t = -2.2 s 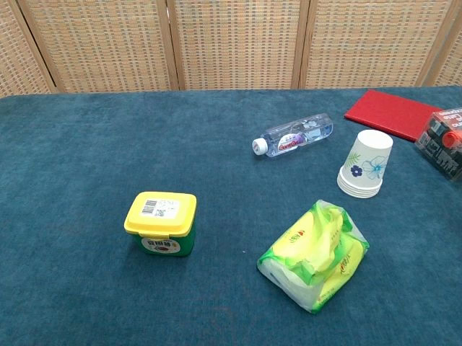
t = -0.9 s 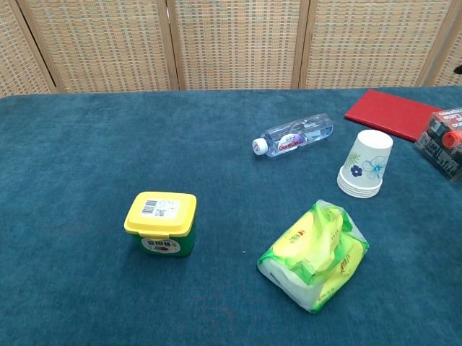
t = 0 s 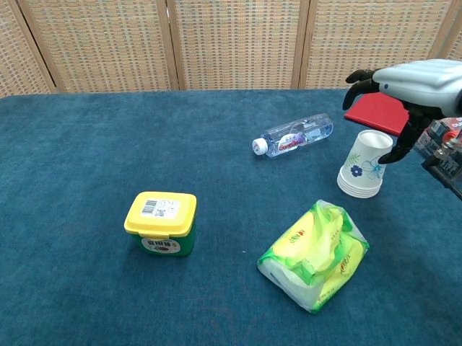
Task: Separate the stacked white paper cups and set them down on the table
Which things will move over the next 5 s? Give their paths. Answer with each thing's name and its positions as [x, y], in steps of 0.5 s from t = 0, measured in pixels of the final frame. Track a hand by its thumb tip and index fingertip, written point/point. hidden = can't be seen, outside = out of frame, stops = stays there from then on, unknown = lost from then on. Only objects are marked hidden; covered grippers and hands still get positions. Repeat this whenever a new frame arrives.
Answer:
stack of white floral paper cups: [365, 164] [365, 164] [365, 164] [364, 159] [348, 147] [304, 128] [253, 98] [227, 77] [220, 73] stops
single white floral paper cup: [364, 169] [364, 169] [364, 169] [361, 164] [343, 153] [298, 133] [246, 104] [220, 82] [214, 78] stops
left robot hand: outside outside outside outside outside outside outside outside outside [30, 116]/[42, 89] [64, 108]/[74, 92]
right robot hand: [379, 161]/[344, 108] [378, 169]/[346, 123] [380, 173]/[355, 136] [377, 167]/[358, 137] [358, 156]/[348, 124] [314, 135]/[313, 99] [263, 104]/[270, 65] [236, 82]/[246, 40] [228, 77]/[239, 36] stops

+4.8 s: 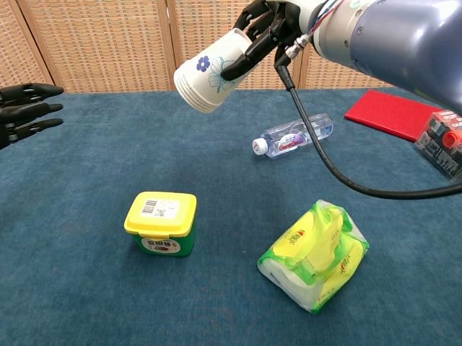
stack of white floral paper cups: [214, 71] [222, 74] [222, 77] [223, 79] [224, 85] [225, 82] [219, 80] [222, 86] [224, 89] [230, 87] [242, 83]
single white floral paper cup: [208, 76] [216, 80] [215, 83] [216, 85] [217, 91] [219, 88] [213, 86] [215, 91] [217, 94] [210, 97] [185, 95]
left robot hand: [48, 108]/[63, 90] [87, 108]/[90, 95] [126, 110]/[125, 99] [151, 111]/[148, 101] [173, 113]/[169, 104] [183, 114]/[178, 105] [193, 114]/[188, 106] [204, 108]/[198, 97] [203, 106]/[200, 96] [193, 107]/[191, 96] [170, 106]/[169, 94]
right robot hand: [222, 75]/[232, 33] [230, 79]/[240, 37] [229, 81]/[239, 40] [231, 84]/[241, 42] [232, 89]/[241, 48] [233, 86]/[243, 45] [228, 85]/[238, 43] [231, 90]/[240, 49] [232, 94]/[242, 53] [238, 93]/[247, 54] [252, 89]/[259, 51]

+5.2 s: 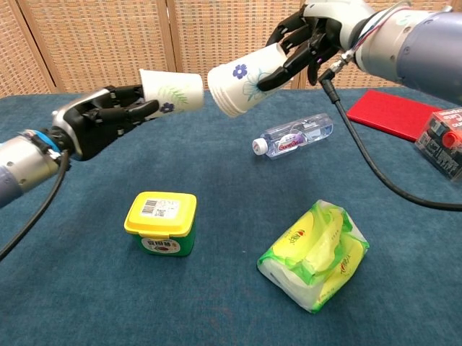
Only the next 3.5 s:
stack of white floral paper cups: [248, 80] [287, 97] [343, 115] [409, 124] [428, 139] [359, 189] stops
single white floral paper cup: [170, 93] [128, 97] [82, 112] [54, 130] [45, 141] [7, 199] stops
left robot hand: [158, 105]/[157, 92] [113, 107]/[113, 92] [67, 121]/[56, 110] [44, 141]/[35, 132] [35, 154]/[26, 145] [21, 169]/[43, 99] outside outside
right robot hand: [258, 86]/[266, 48] [300, 105]/[300, 66] [355, 123]/[347, 86] [421, 133]/[411, 98] [445, 146]/[428, 112] [451, 143]/[422, 89] [461, 125]/[445, 66] outside

